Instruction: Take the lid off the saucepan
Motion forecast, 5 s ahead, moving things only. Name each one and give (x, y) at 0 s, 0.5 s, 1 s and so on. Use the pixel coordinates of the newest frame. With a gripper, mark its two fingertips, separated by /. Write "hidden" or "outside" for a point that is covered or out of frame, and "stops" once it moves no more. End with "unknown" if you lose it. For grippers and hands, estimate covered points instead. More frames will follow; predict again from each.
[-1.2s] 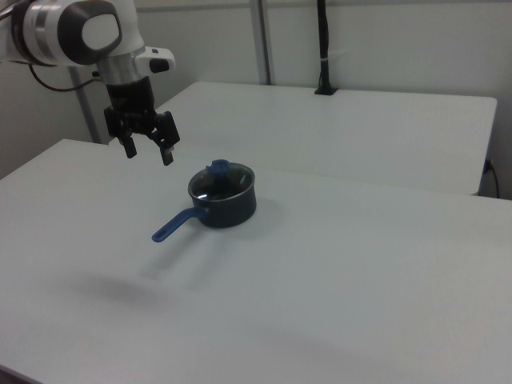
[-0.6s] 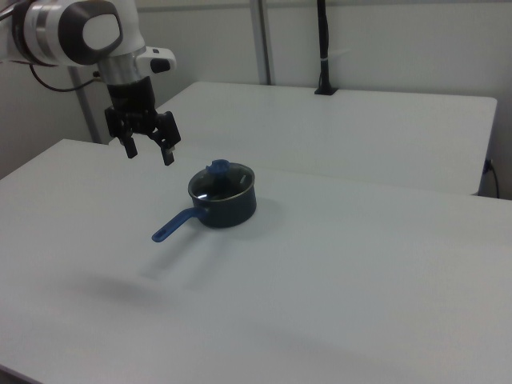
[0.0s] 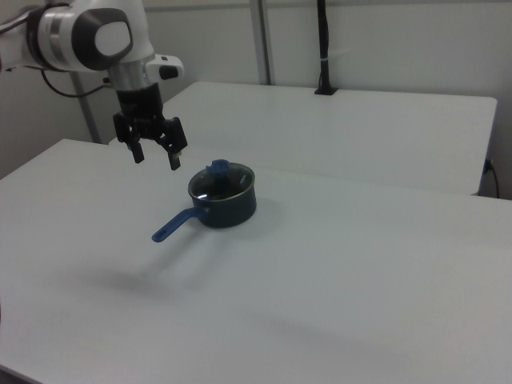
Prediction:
glass lid with blue knob: (222, 180) (222, 180) (222, 180) (222, 180) (222, 180) (222, 180) (226, 174) (231, 208) (236, 252) (230, 263) (222, 267)
black robot gripper: (139, 161)/(175, 168) (171, 159)/(201, 168) (197, 158)/(223, 169) (201, 162)/(224, 171) (205, 164)/(224, 171) (209, 166)/(223, 170) (213, 160)/(229, 166) (219, 193)/(236, 200) (225, 236)/(243, 242) (215, 227)/(238, 233) (202, 207)/(229, 212)

